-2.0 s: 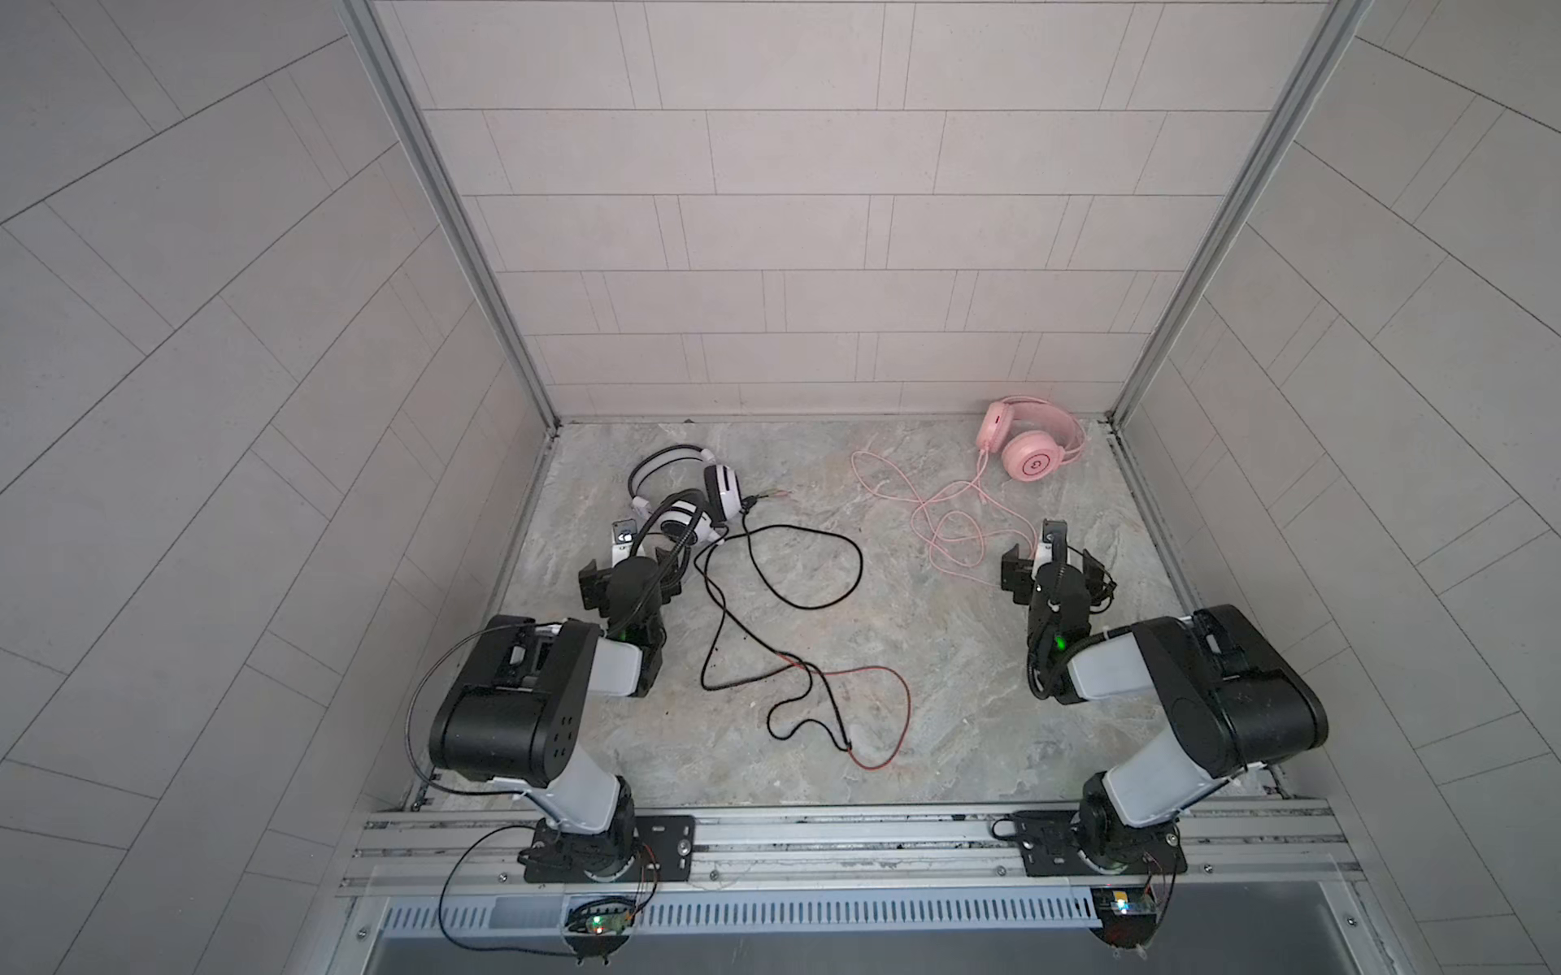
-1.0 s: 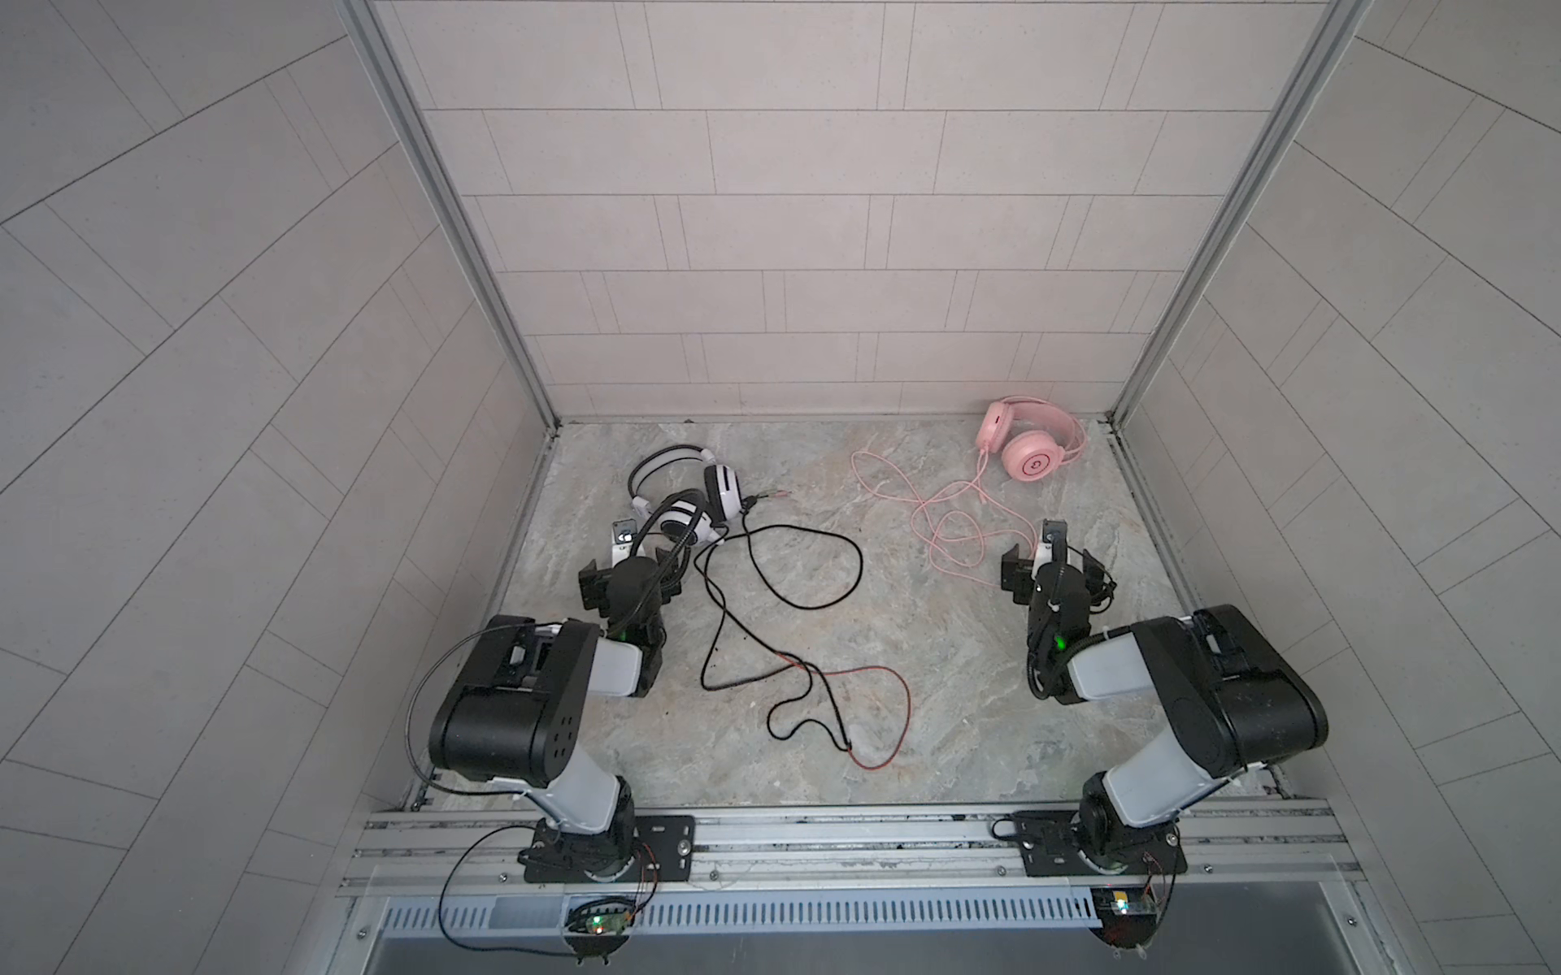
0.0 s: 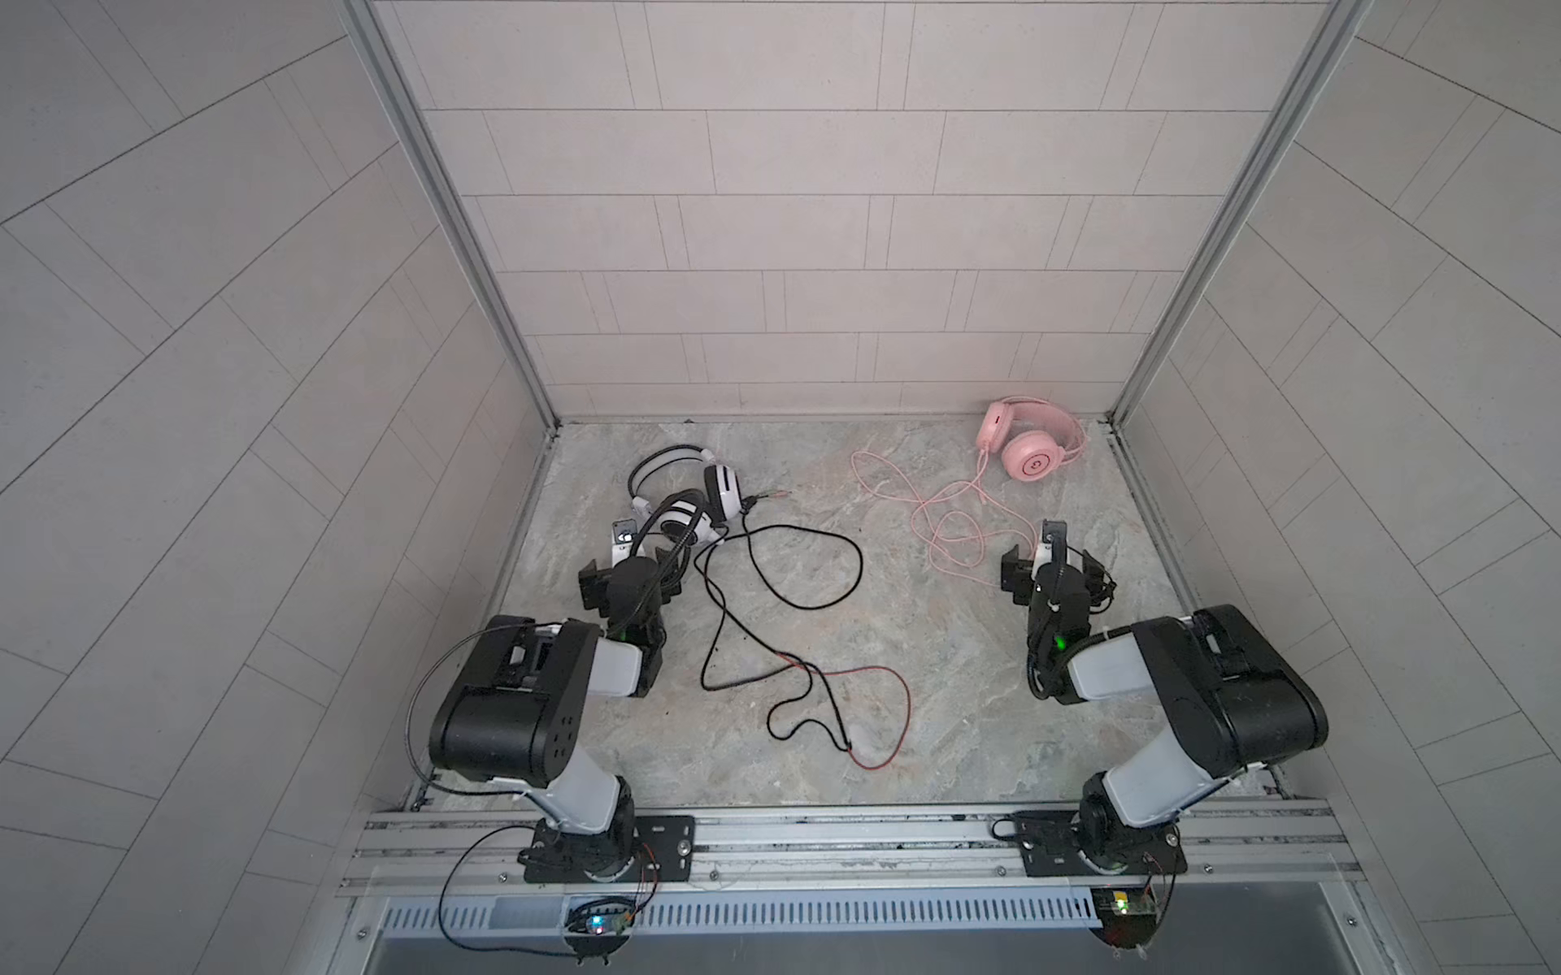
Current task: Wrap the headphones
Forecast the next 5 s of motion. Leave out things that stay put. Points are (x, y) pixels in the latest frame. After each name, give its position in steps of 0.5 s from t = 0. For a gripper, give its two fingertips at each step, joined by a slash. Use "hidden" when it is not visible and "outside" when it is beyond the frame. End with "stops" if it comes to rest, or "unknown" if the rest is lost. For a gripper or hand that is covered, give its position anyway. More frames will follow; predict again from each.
white and black headphones: (690, 495) (690, 495) (690, 495) (690, 495) (690, 495) (695, 496) (702, 502) (705, 422) (744, 487) (749, 493) (754, 498)
left gripper: (593, 565)/(673, 553) (585, 568)/(668, 556) (559, 505)/(646, 478) (629, 453)/(678, 446) (639, 475)/(668, 456) (649, 485)/(666, 465) (656, 483)/(666, 466) (641, 424)/(646, 407) (690, 485)/(693, 470) (696, 490)/(698, 475) (701, 496)/(703, 479)
right gripper: (1012, 551)/(1093, 558) (1024, 541)/(1105, 551) (988, 490)/(990, 522) (944, 495)/(954, 526) (936, 499)/(948, 530) (931, 501)/(945, 533) (927, 502)/(941, 534) (881, 519)/(902, 548) (800, 475)/(815, 509) (783, 488)/(797, 522) (767, 501)/(780, 534)

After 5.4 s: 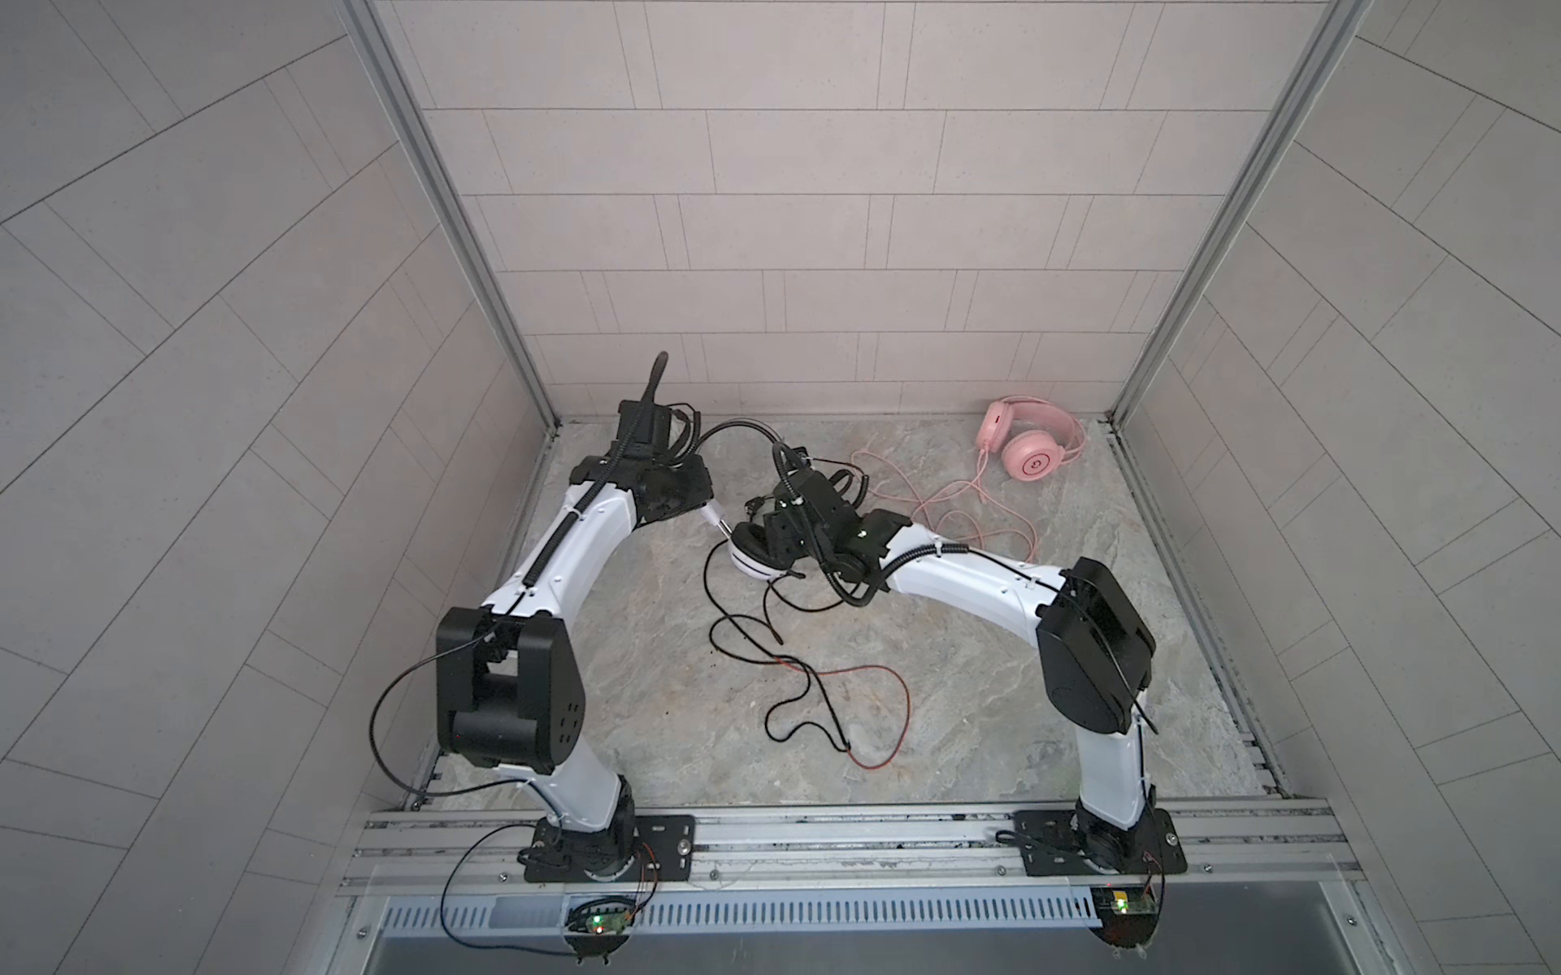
white and black headphones: (758, 502) (774, 497) (791, 521) (805, 539) (814, 530) (800, 507) (737, 457) (698, 422) (679, 407) (646, 398) (643, 403)
black and red headphone cable: (800, 639) (800, 637) (800, 636) (801, 636) (805, 636) (814, 632) (811, 612) (810, 600) (805, 585) (833, 542) (877, 540)
left gripper: (705, 500)/(707, 483) (733, 494)/(733, 476) (743, 491)/(743, 467) (752, 498)/(752, 475) (760, 506)/(758, 488) (742, 503)/(740, 487) (670, 486)/(673, 471) (632, 461)/(637, 444) (622, 451)/(627, 434) (596, 456)/(601, 439) (592, 464)/(597, 447)
right gripper: (754, 512)/(766, 544) (790, 501)/(806, 530) (809, 501)/(829, 532) (821, 501)/(846, 537) (827, 491)/(852, 530) (823, 490)/(847, 530) (841, 553)/(862, 586) (788, 602)/(812, 626) (775, 575)/(796, 601) (851, 516)/(864, 533) (894, 498)/(904, 510)

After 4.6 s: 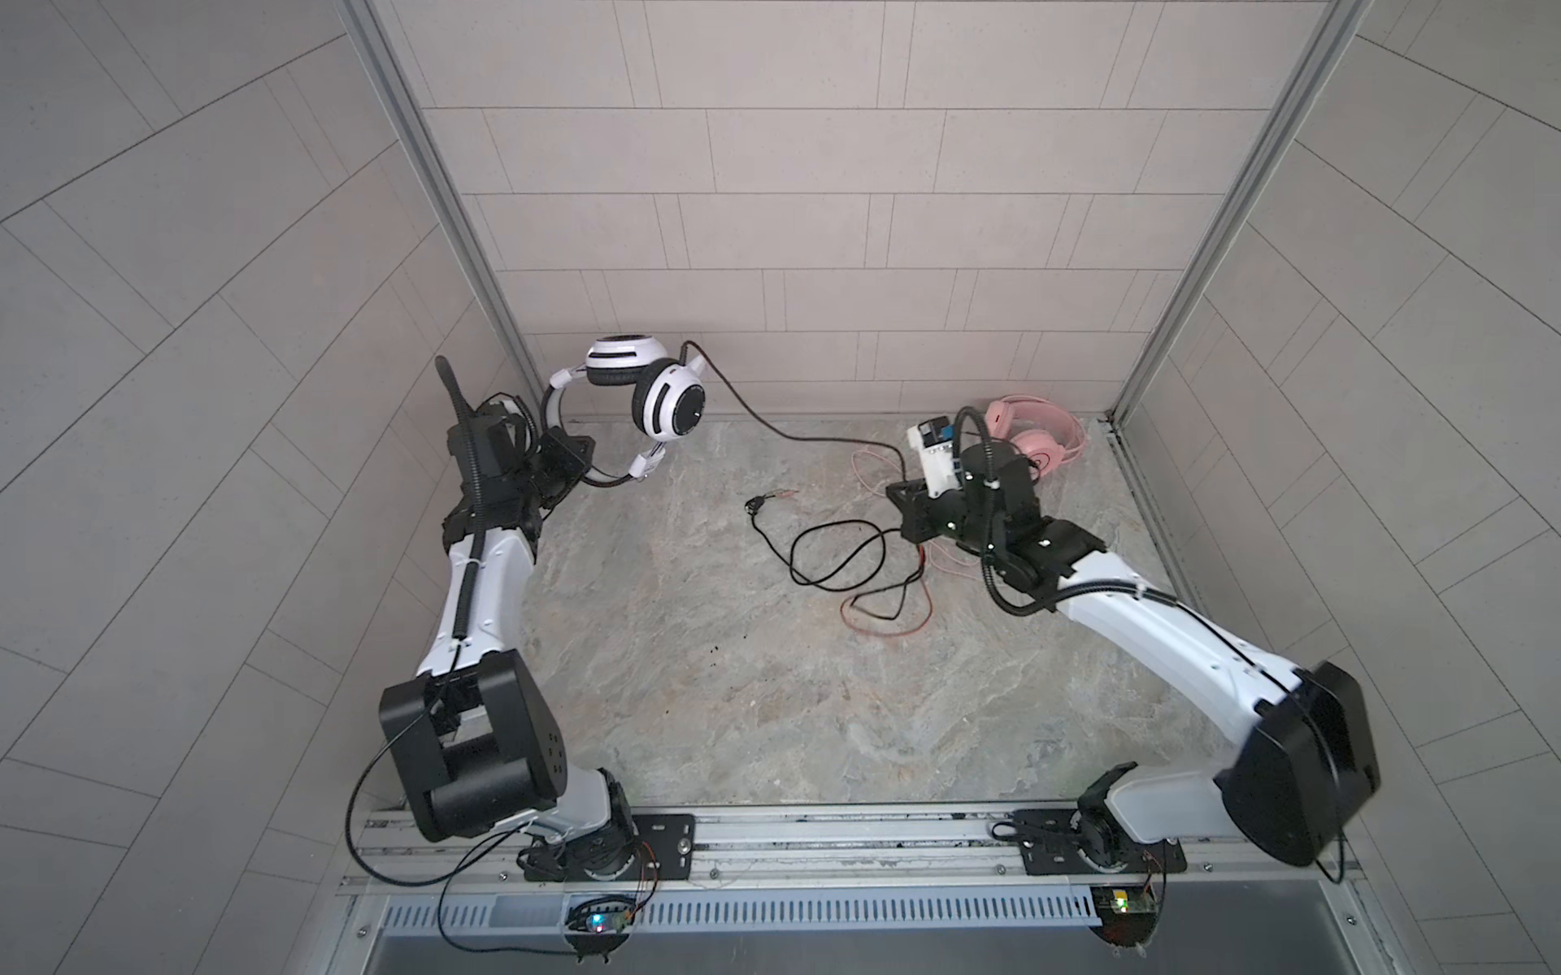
white and black headphones: (634, 397) (646, 405) (746, 436) (833, 489) (850, 509) (874, 542) (874, 563) (882, 551) (854, 470) (857, 429) (861, 404)
black and red headphone cable: (849, 524) (888, 546) (873, 546) (883, 556) (888, 556) (915, 560) (903, 565) (898, 572) (880, 538) (864, 524) (853, 506)
left gripper: (585, 461)/(590, 444) (595, 466)/(600, 448) (676, 473)/(680, 456) (772, 493)/(772, 478) (784, 504)/(784, 489) (807, 519)/(809, 504) (819, 522)/(819, 507) (836, 511)/(839, 499) (811, 460)/(811, 448) (794, 432)/(794, 418) (784, 417)/(784, 402)
right gripper: (893, 492)/(902, 505) (895, 500)/(905, 512) (866, 565)/(878, 578) (908, 541)/(917, 553) (914, 535)/(924, 547) (927, 512)/(936, 525) (921, 520)/(931, 532) (934, 526)/(944, 538) (905, 530)/(914, 548) (857, 548)/(876, 582) (821, 536)/(847, 574)

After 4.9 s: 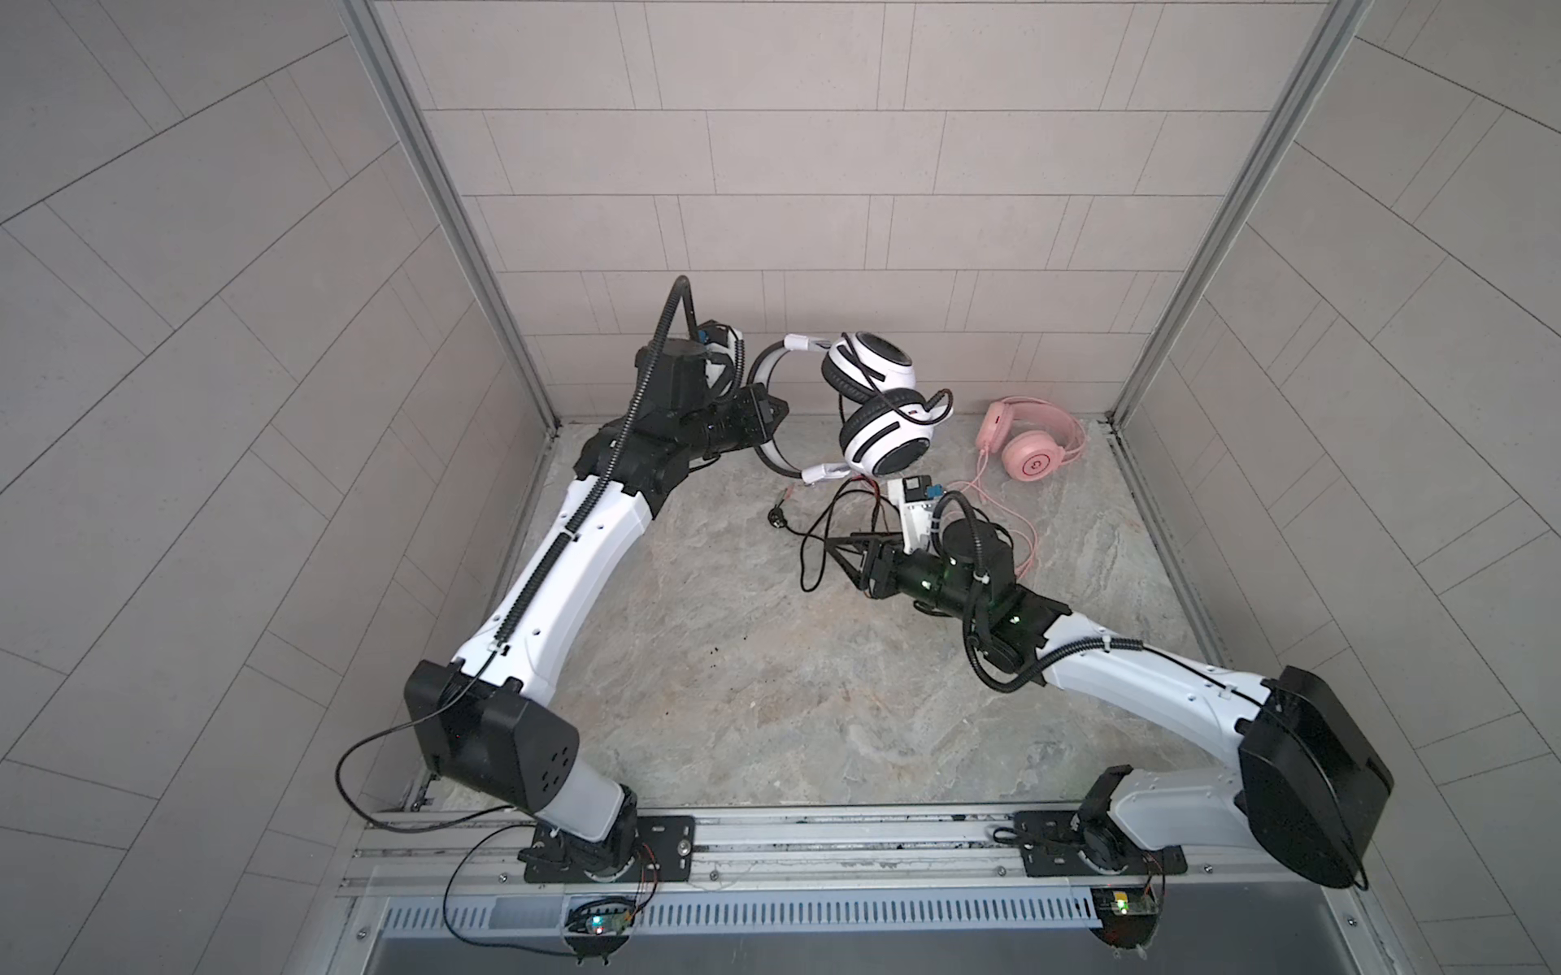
white and black headphones: (859, 405) (868, 403) (815, 326) (704, 277) (659, 298) (757, 383) (813, 443) (851, 493) (878, 536) (855, 555) (837, 548)
black and red headphone cable: (856, 509) (845, 496) (842, 498) (832, 513) (835, 525) (868, 528) (888, 521) (904, 512) (916, 511) (908, 541) (901, 562)
left gripper: (783, 417)/(783, 402) (789, 417)/(789, 402) (740, 361)/(742, 347) (641, 340)/(645, 326) (600, 360)/(607, 346) (689, 412)/(696, 400) (741, 451)/(748, 438) (778, 485)/(784, 471) (803, 513)/(808, 499) (787, 524)/(792, 510) (771, 522)/(774, 507)
right gripper: (827, 546)/(856, 585) (806, 509)/(821, 545) (827, 549)/(839, 572) (918, 606)/(926, 620) (966, 605)/(974, 615) (958, 534)/(963, 546) (963, 474)/(968, 486) (976, 421)/(981, 433) (989, 373)/(993, 386) (999, 396)/(1000, 410) (982, 450)/(983, 463)

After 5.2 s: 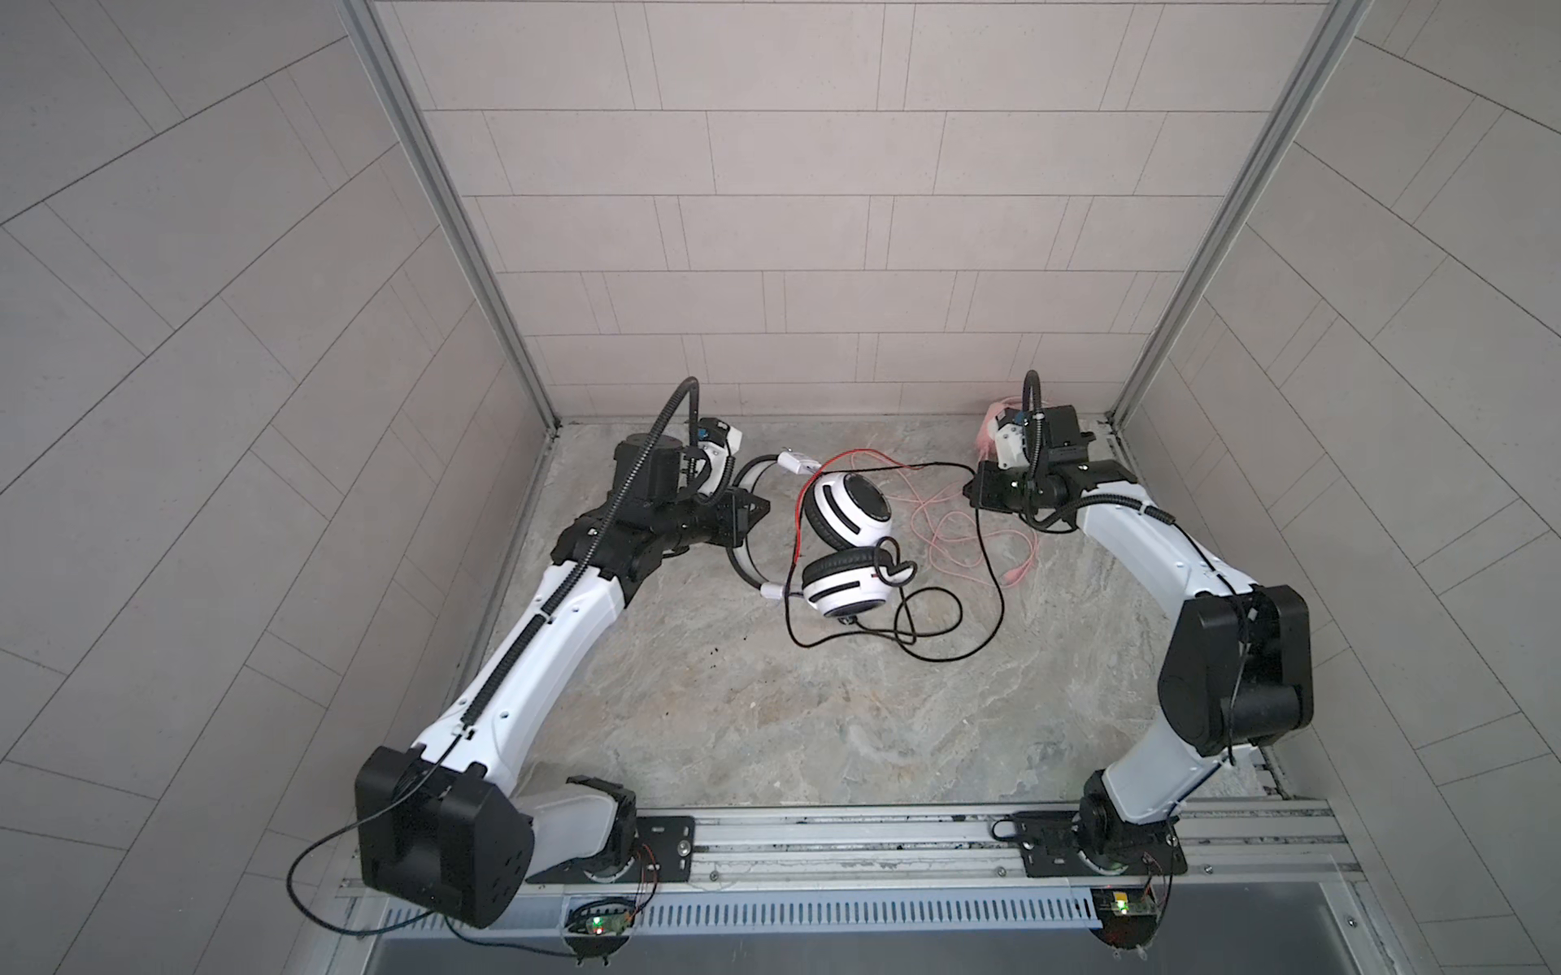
white and black headphones: (829, 536) (807, 478) (761, 426) (695, 377) (656, 366) (626, 373) (617, 369) (657, 386) (753, 453) (831, 522) (845, 569)
black and red headphone cable: (898, 568) (895, 570) (880, 558) (873, 550) (868, 575) (858, 573) (850, 573) (851, 569) (879, 553) (912, 535) (925, 532)
left gripper: (763, 517)/(766, 502) (746, 475)/(749, 461) (708, 447)/(711, 432) (653, 427)/(656, 410) (612, 430)/(617, 413) (580, 443)/(585, 428) (572, 430)/(579, 416) (605, 431)/(614, 418) (699, 464)/(710, 452) (785, 497)/(797, 488) (786, 537)/(799, 526)
right gripper: (966, 485)/(968, 497) (924, 524)/(927, 536) (915, 540)/(920, 550) (916, 563)/(921, 575) (929, 592)/(934, 604) (924, 620)/(931, 630) (917, 634)/(926, 644) (911, 622)/(919, 631) (931, 533)/(937, 543) (966, 429)/(971, 441) (1010, 402)/(1015, 414)

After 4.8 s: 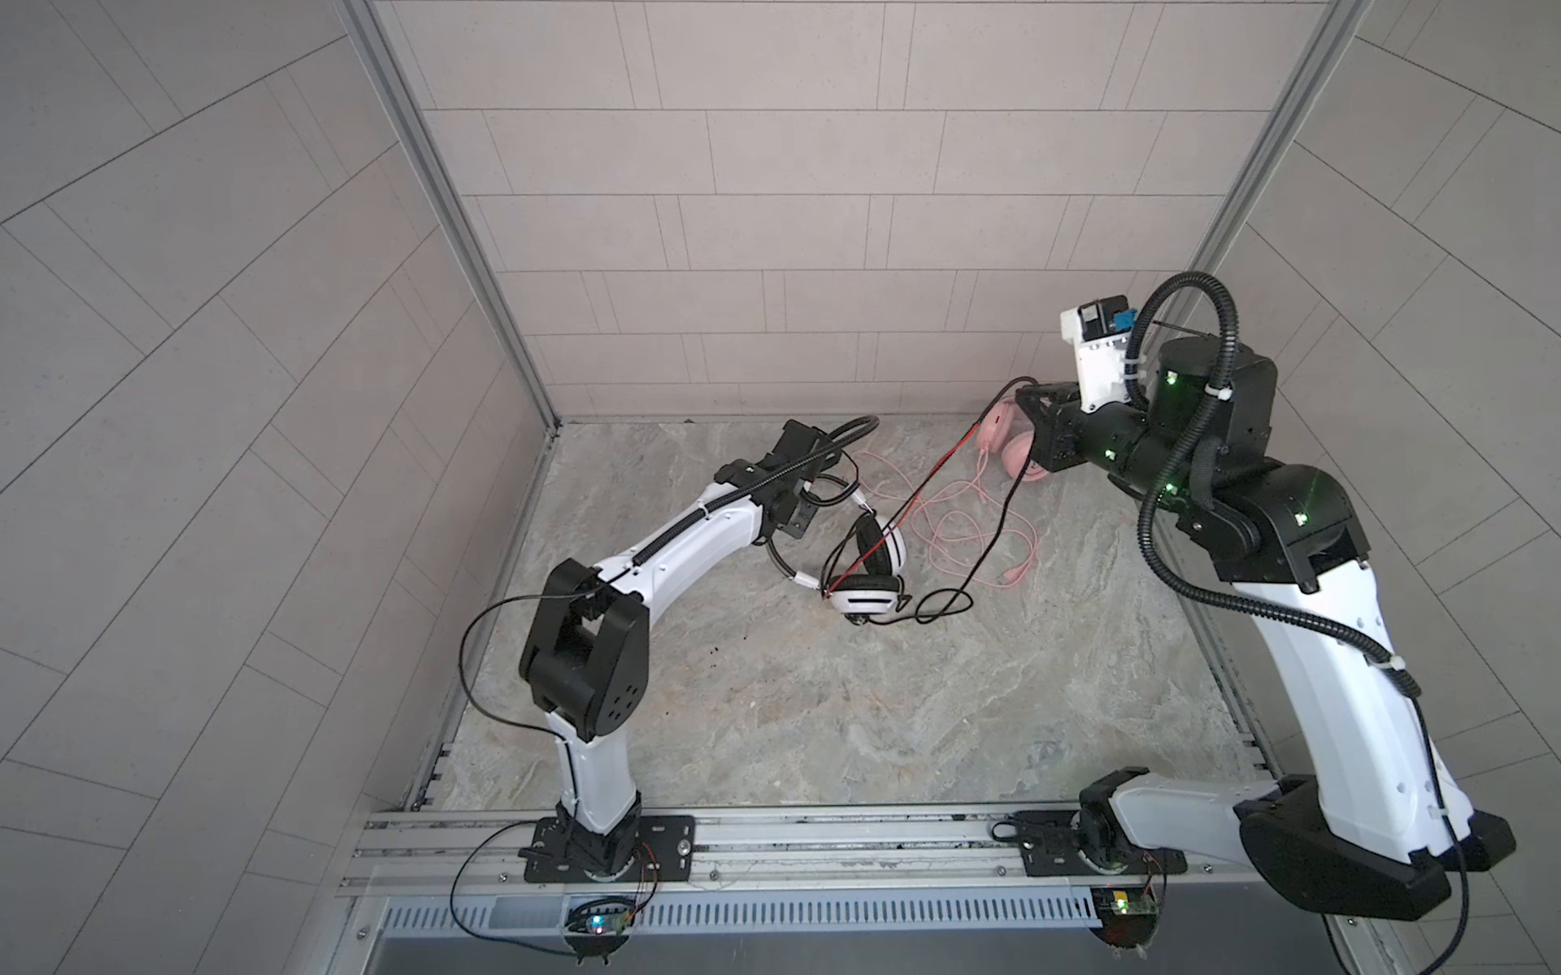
white and black headphones: (849, 553) (841, 587) (837, 576) (835, 522) (835, 493) (825, 487) (815, 480) (785, 469) (755, 462) (714, 475) (709, 484)
black and red headphone cable: (932, 524) (917, 540) (910, 552) (905, 568) (894, 570) (886, 568) (878, 565) (869, 566) (849, 573) (848, 607) (820, 608)
left gripper: (793, 526)/(807, 517) (778, 549)/(790, 536) (779, 539)/(785, 524) (793, 492)/(793, 480) (791, 474)/(792, 461) (773, 477)/(774, 463) (754, 480)/(756, 466) (727, 480)/(730, 466) (704, 482)/(706, 468) (657, 512)/(662, 495) (651, 525)/(656, 509)
right gripper: (1017, 390)/(1022, 402) (1003, 415)/(1008, 428) (971, 460)/(976, 472) (911, 514)/(916, 526) (882, 556)/(889, 568) (863, 571)/(870, 581) (844, 585)/(851, 595) (840, 596)/(848, 606) (827, 603)/(834, 613) (853, 621)/(860, 631) (810, 640)/(818, 651)

